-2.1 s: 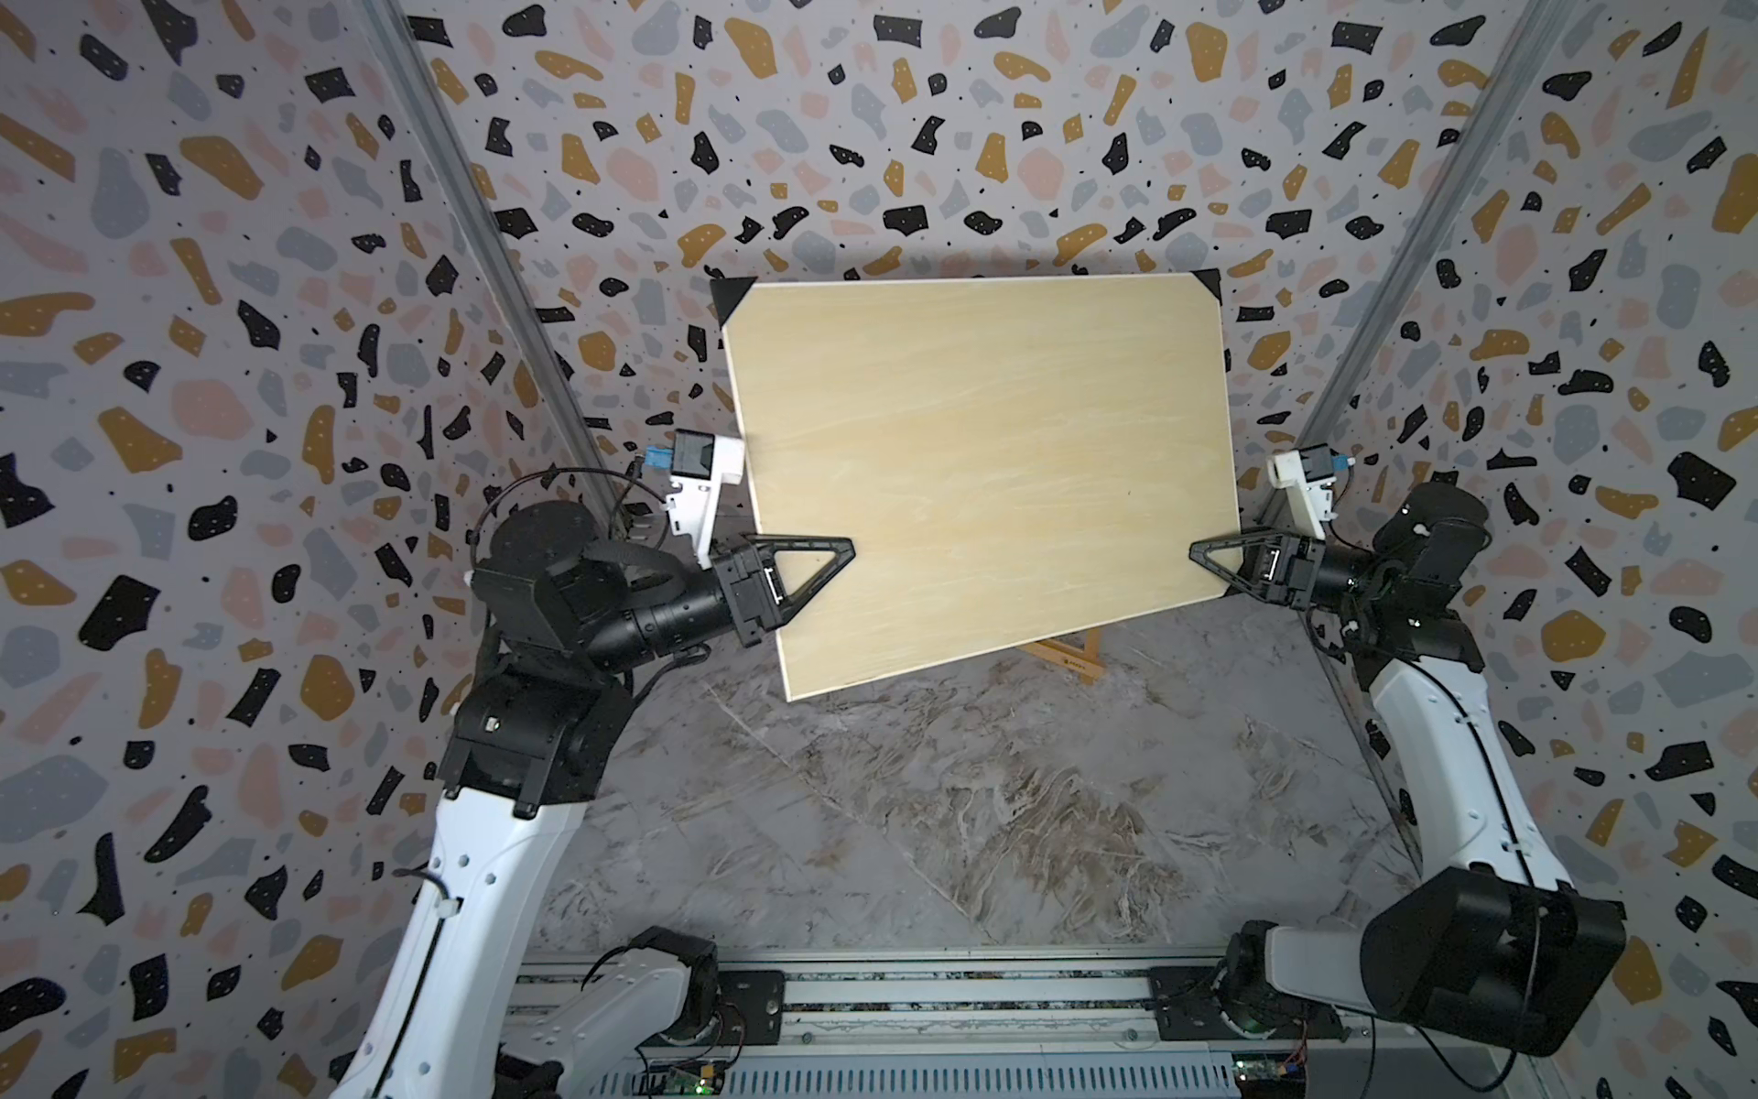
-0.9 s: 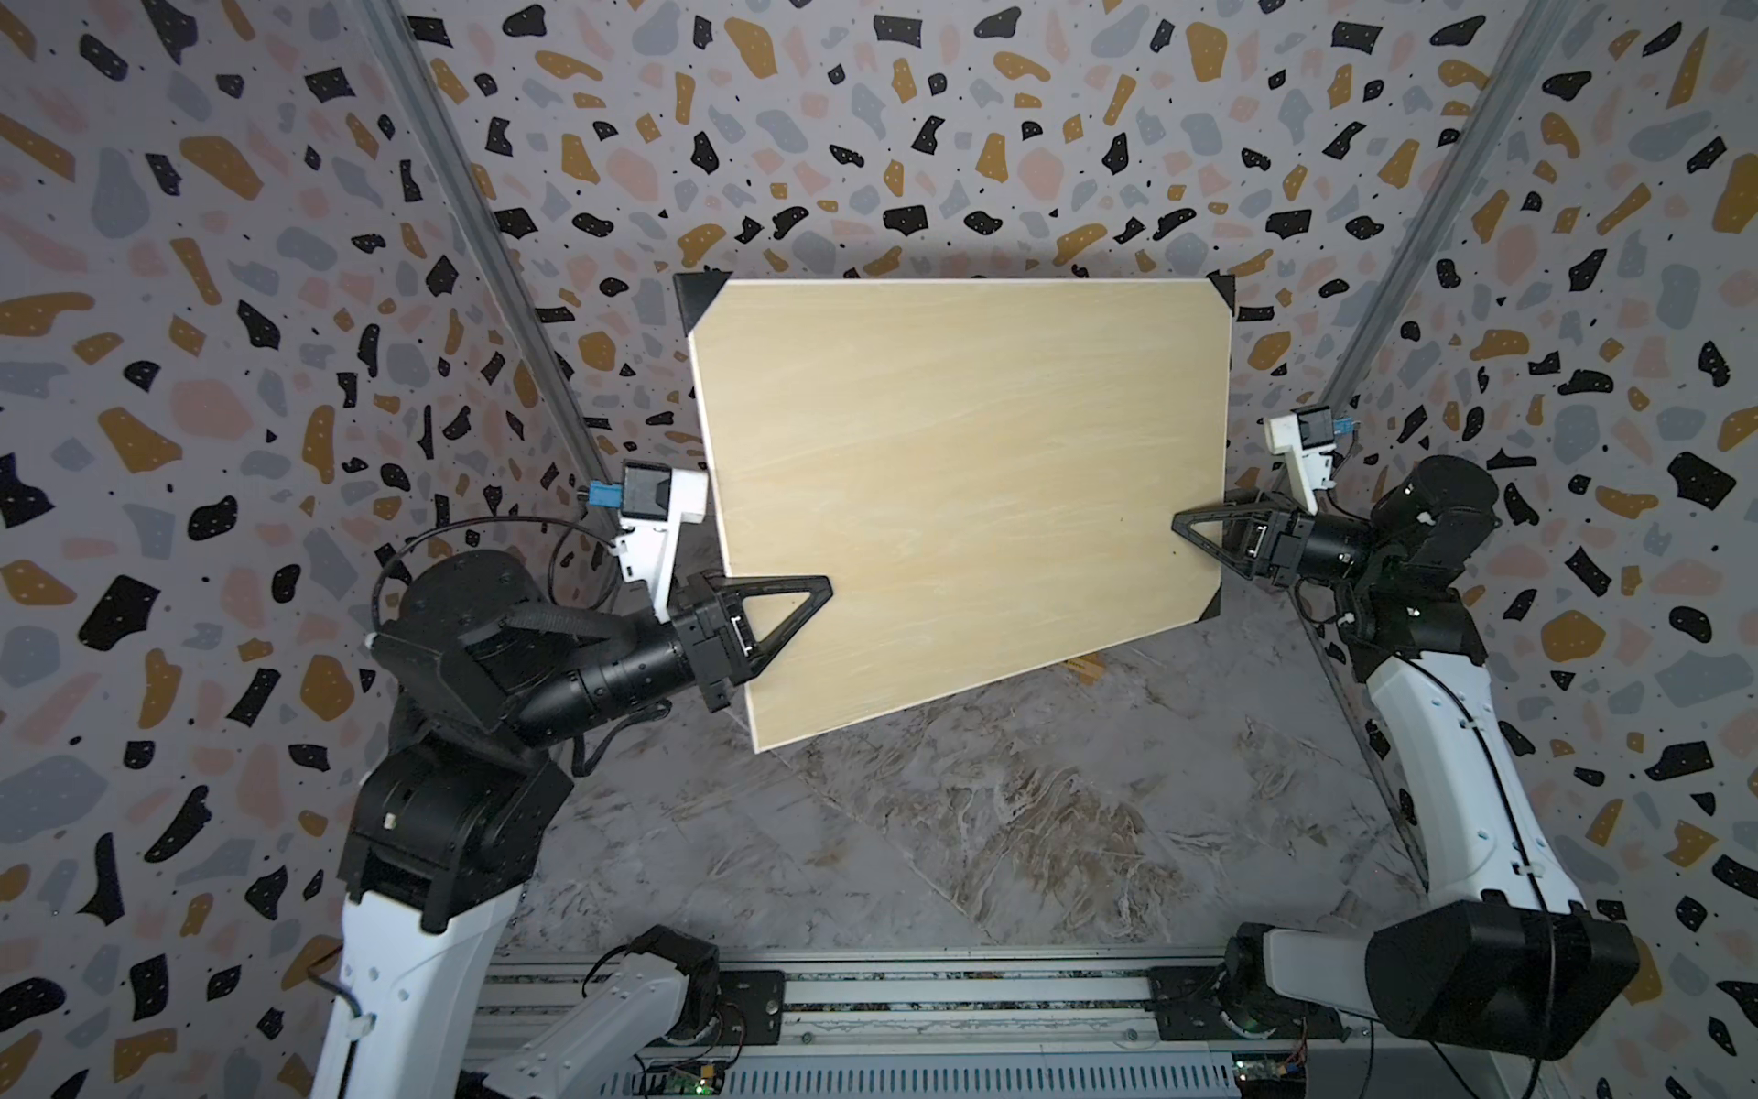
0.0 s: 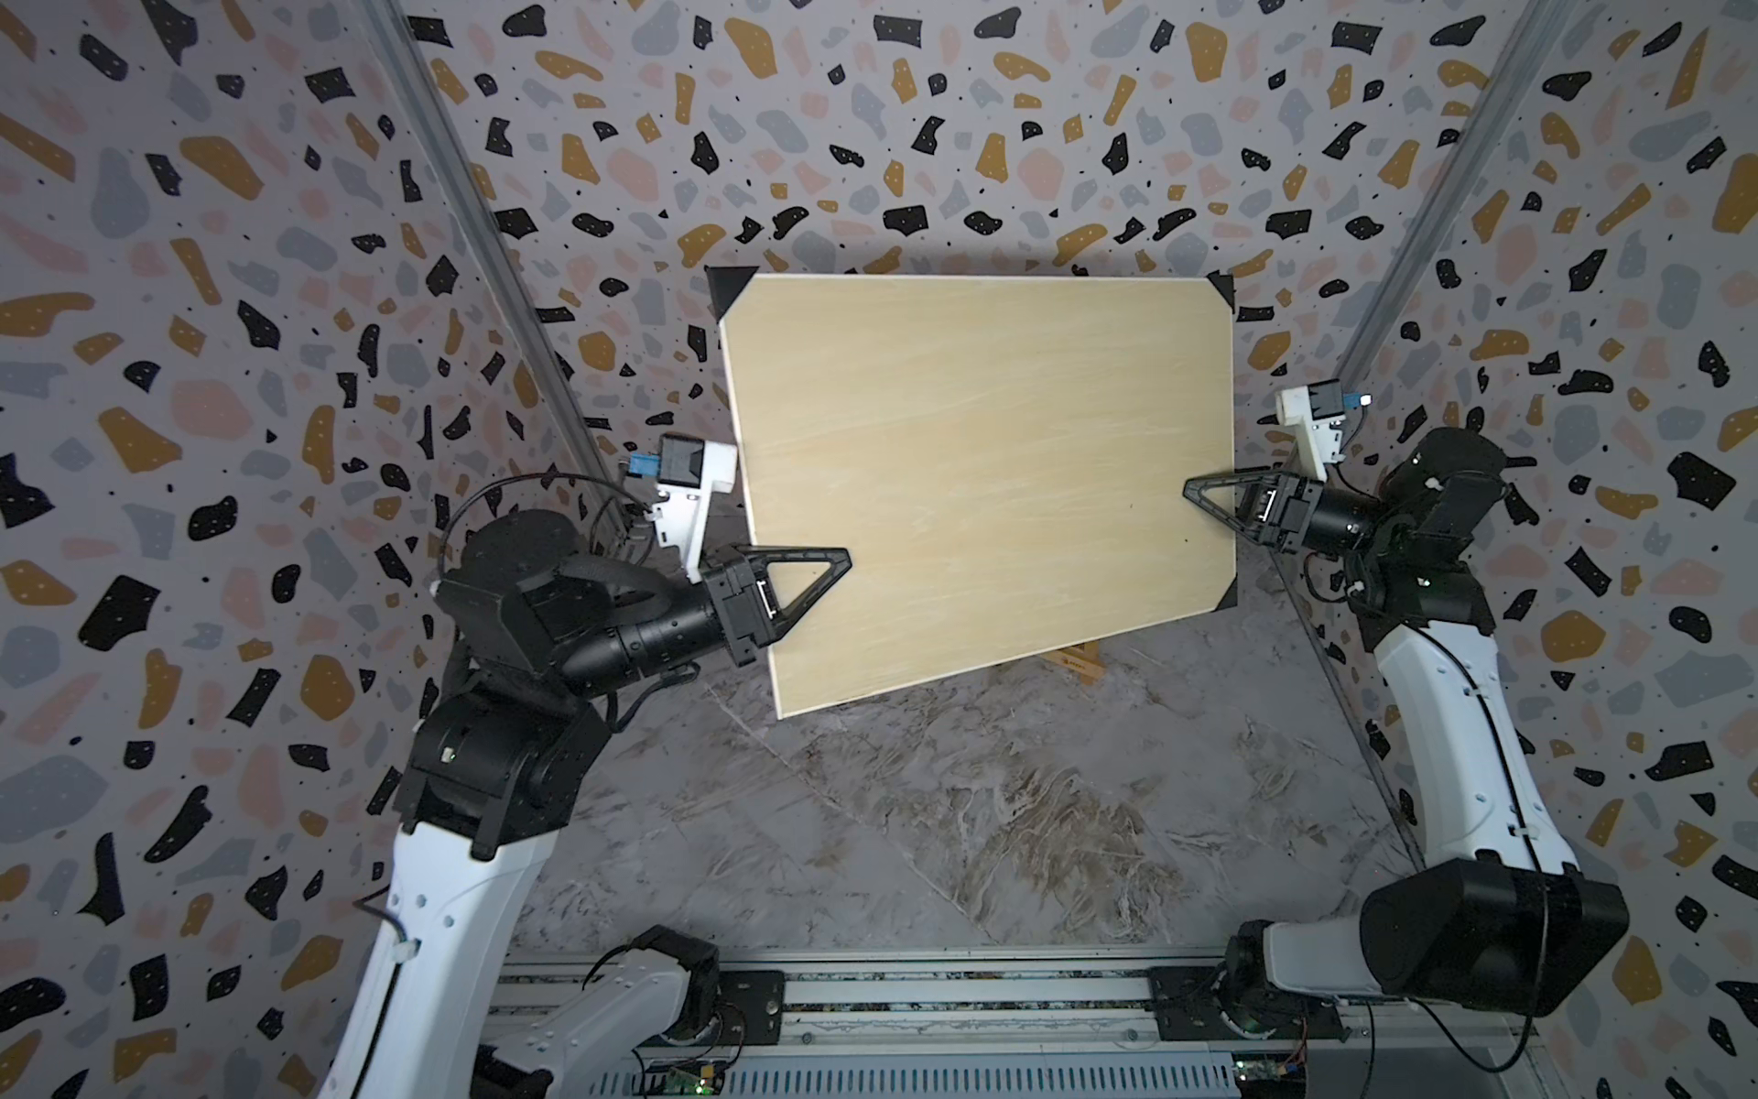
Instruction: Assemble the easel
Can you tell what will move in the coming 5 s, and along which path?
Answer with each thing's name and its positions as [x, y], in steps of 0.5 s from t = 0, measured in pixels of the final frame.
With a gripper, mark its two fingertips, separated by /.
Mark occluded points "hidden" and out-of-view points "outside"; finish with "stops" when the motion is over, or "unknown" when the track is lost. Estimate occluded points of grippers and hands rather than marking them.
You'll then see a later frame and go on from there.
light wooden board with black corners: [992, 473] [1033, 473] [1061, 476] [1074, 492] [1074, 514] [1129, 506] [1080, 484] [1063, 490] stops
small wooden easel: [1049, 593] [1049, 593] [1049, 593] [1049, 593] [1049, 593] [1058, 577] [1030, 541] stops
robot's left gripper: [847, 555]/[850, 556] [897, 519]/[900, 519] [912, 501]/[914, 502] [928, 509]/[930, 511] [936, 520]/[937, 524] [994, 509]/[997, 517] [976, 508]/[978, 510] [962, 527]/[964, 529] [954, 530]/[957, 533] [931, 547]/[939, 553] [914, 549]/[932, 559]
robot's right gripper: [1184, 485]/[1180, 482] [1199, 509]/[1202, 510] [1220, 514]/[1231, 515] [1204, 543]/[1227, 546] [1184, 570]/[1216, 572] [1184, 597]/[1207, 595] [1175, 584]/[1176, 584] [1187, 576]/[1188, 576] stops

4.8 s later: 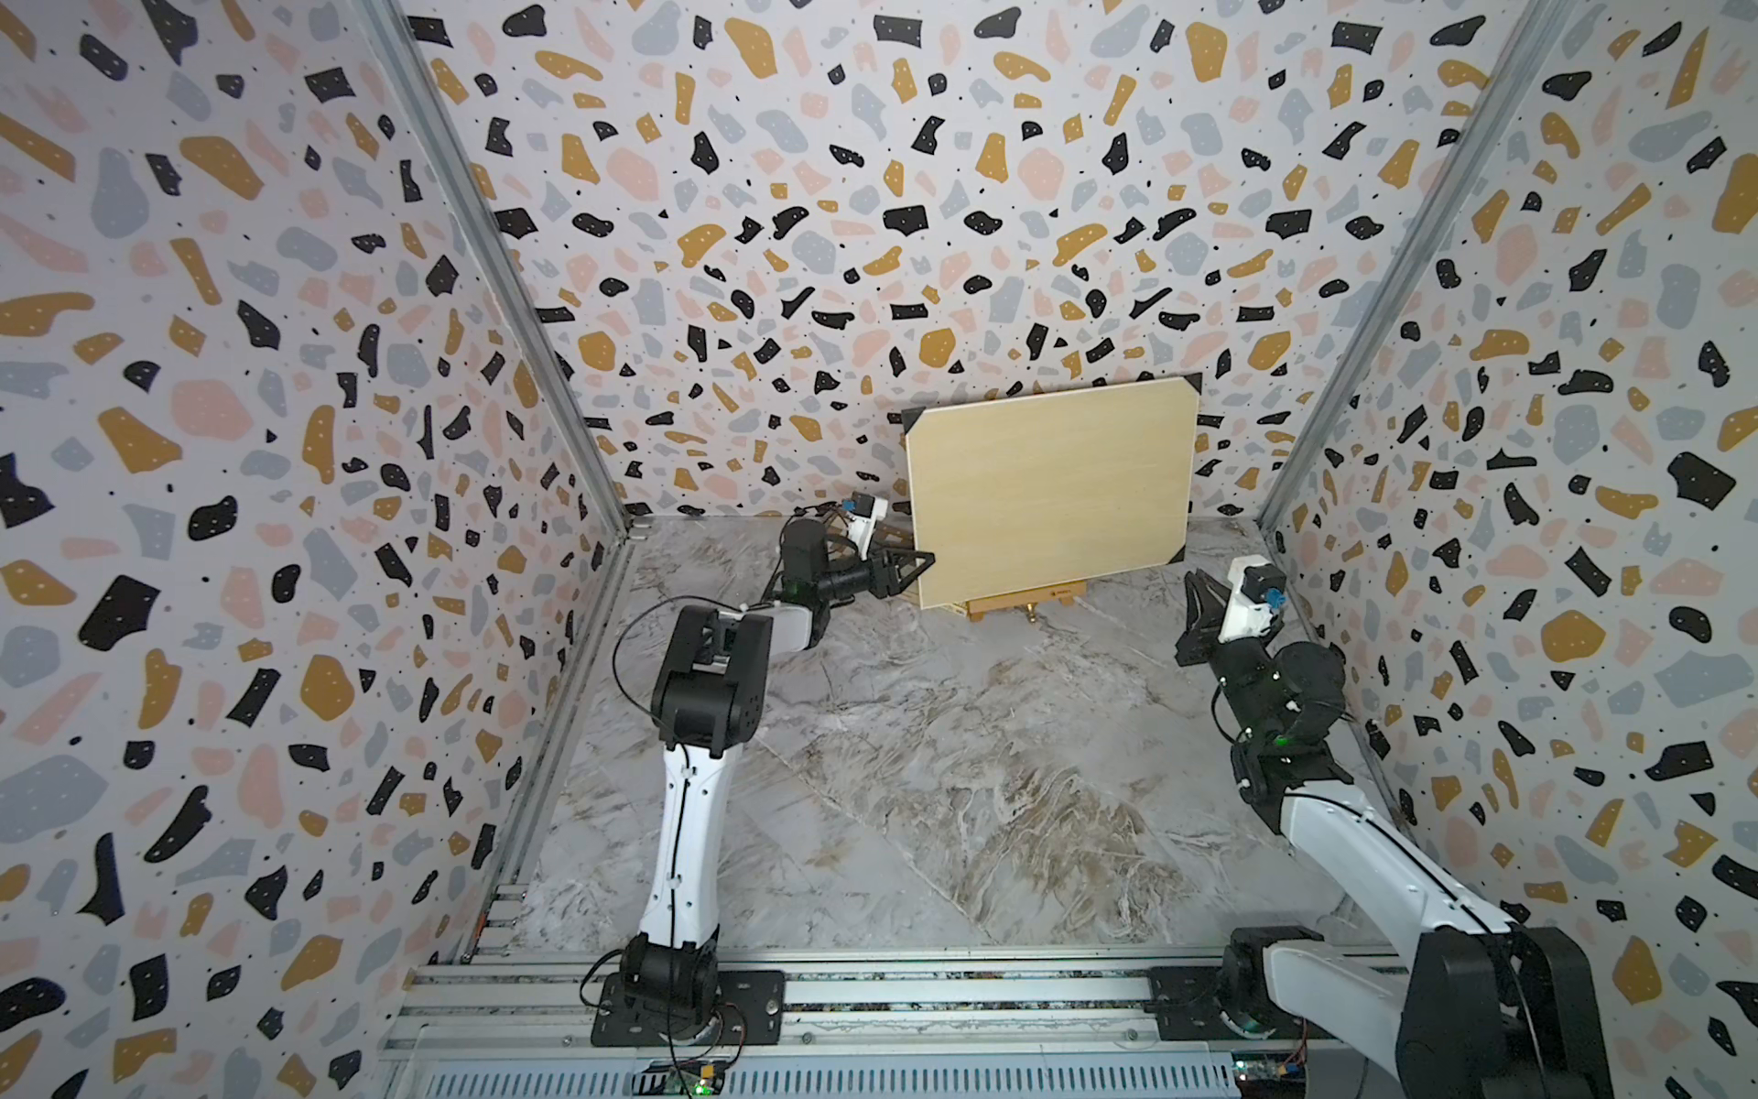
light wooden board with black corners: [1052, 492] [1052, 492] [1052, 492] [1052, 492] [1051, 492] [1049, 492] [1049, 492] [1048, 492] [1039, 495] [1014, 500] [1000, 503]
small wooden easel: [1019, 544] [1019, 544] [1019, 544] [1019, 544] [1019, 544] [1019, 544] [1019, 544] [1017, 544] [1007, 547] [982, 554] [967, 558]
wooden chessboard: [912, 555] [912, 555] [912, 555] [912, 555] [912, 555] [912, 555] [912, 555] [912, 555] [906, 552] [886, 545] [871, 541]
small shiny metal piece: [1030, 610] [1030, 610] [1030, 610] [1030, 610] [1030, 610] [1030, 610] [1030, 610] [1030, 610] [1028, 612] [1017, 628] [1021, 645]
robot's left gripper: [920, 549]/[934, 558] [898, 534]/[925, 546] [876, 530]/[915, 534] [882, 540]/[925, 536] [879, 537]/[925, 530] [878, 536]/[922, 531] [882, 529]/[928, 527] [885, 522]/[933, 523] [878, 526]/[926, 526] [848, 553]/[894, 549] [837, 565]/[888, 555]
robot's right gripper: [1191, 574]/[1200, 573] [1200, 535]/[1223, 544] [1202, 551]/[1216, 574] [1194, 543]/[1204, 570] [1182, 535]/[1191, 562] [1187, 546]/[1197, 572] [1195, 514]/[1197, 541] [1177, 508]/[1177, 535] [1162, 518]/[1164, 544] [1135, 540]/[1141, 566] [1174, 515]/[1185, 540]

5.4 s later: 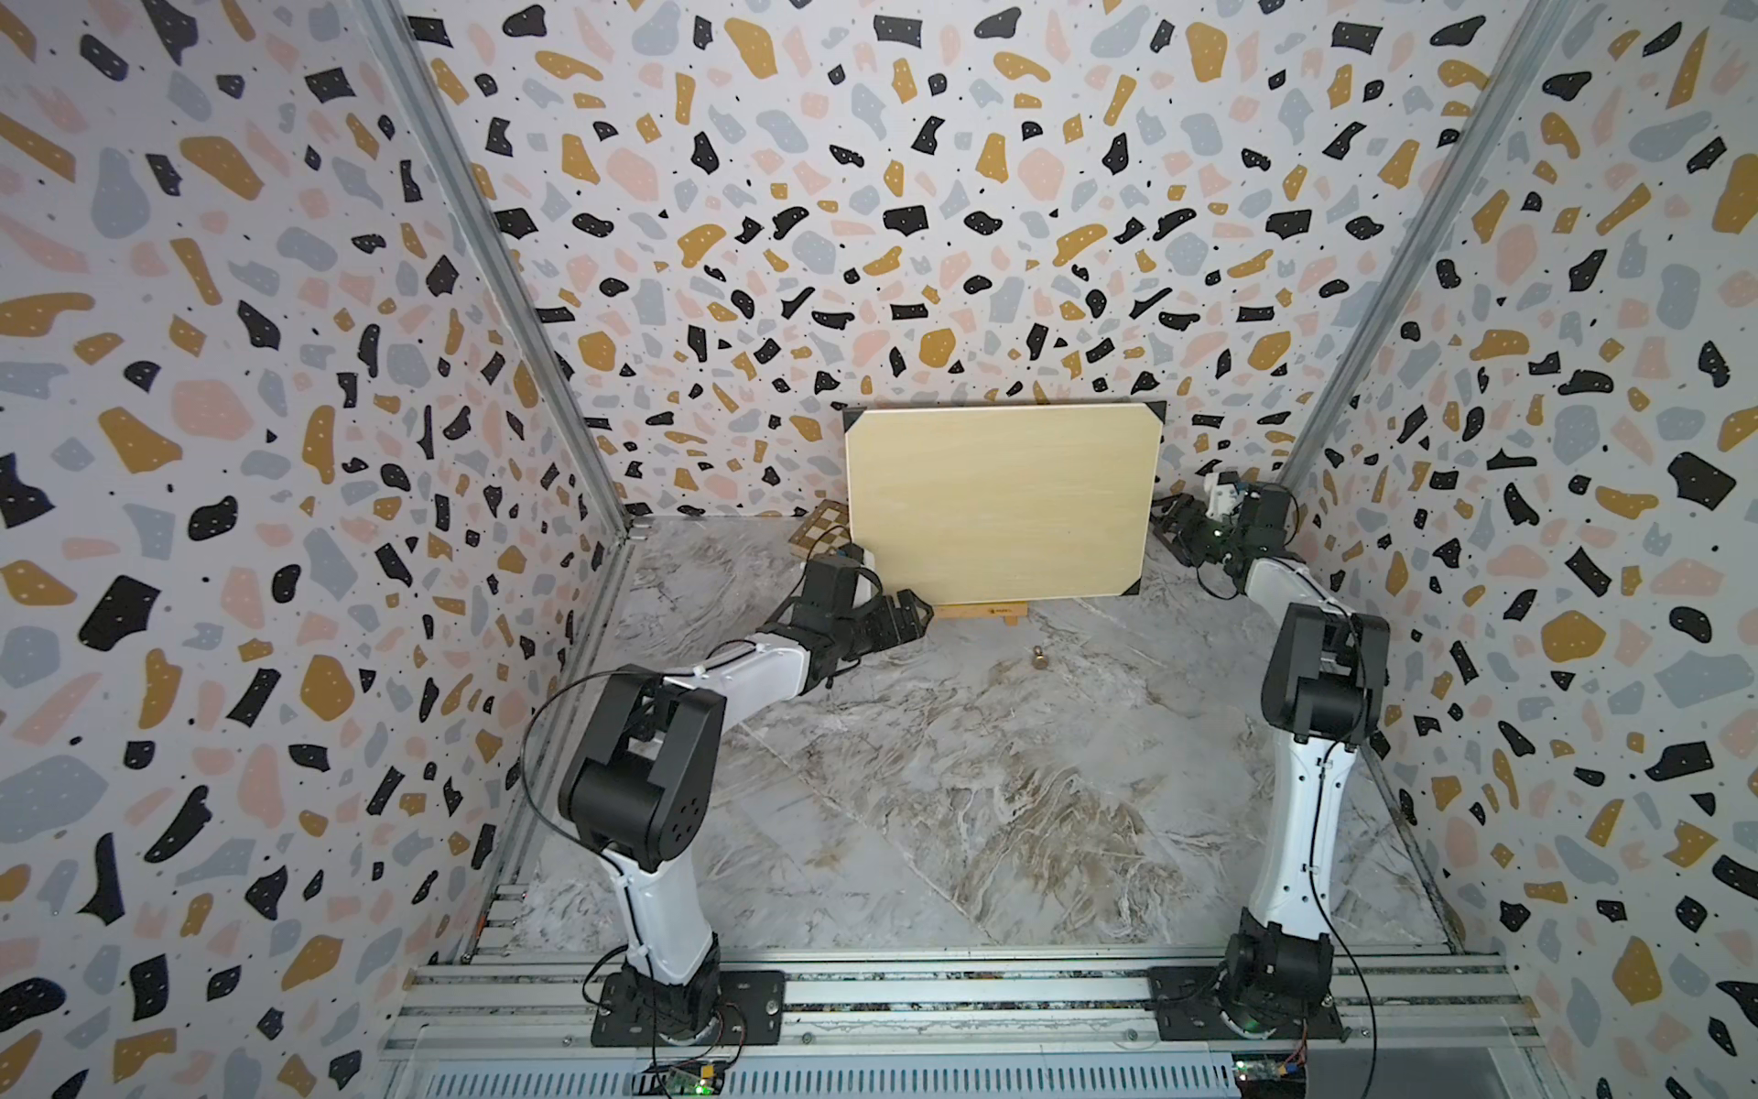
small shiny metal piece: [1041, 654] [1055, 641] [1052, 622] [1031, 616] [1018, 618] [1016, 618] [1016, 618] [1027, 618] [1038, 614] stops
robot's left gripper: [881, 626]/[929, 610] [889, 636]/[935, 622] [898, 607]/[944, 596] [911, 610]/[957, 601] [912, 610]/[959, 602] [913, 612]/[960, 604] [913, 613]/[961, 604] [899, 625]/[953, 618] [691, 636]/[764, 617] [682, 693]/[751, 686] [688, 688]/[758, 683]
robot's right gripper: [1144, 503]/[1157, 526] [1141, 510]/[1155, 533] [1141, 510]/[1155, 532] [1133, 525]/[1147, 548] [1130, 535]/[1145, 559] [1116, 543]/[1133, 566] [1108, 553]/[1124, 575] [1165, 544]/[1187, 569] [1184, 614]/[1245, 641] [1171, 689]/[1239, 699] [1147, 677]/[1215, 676]

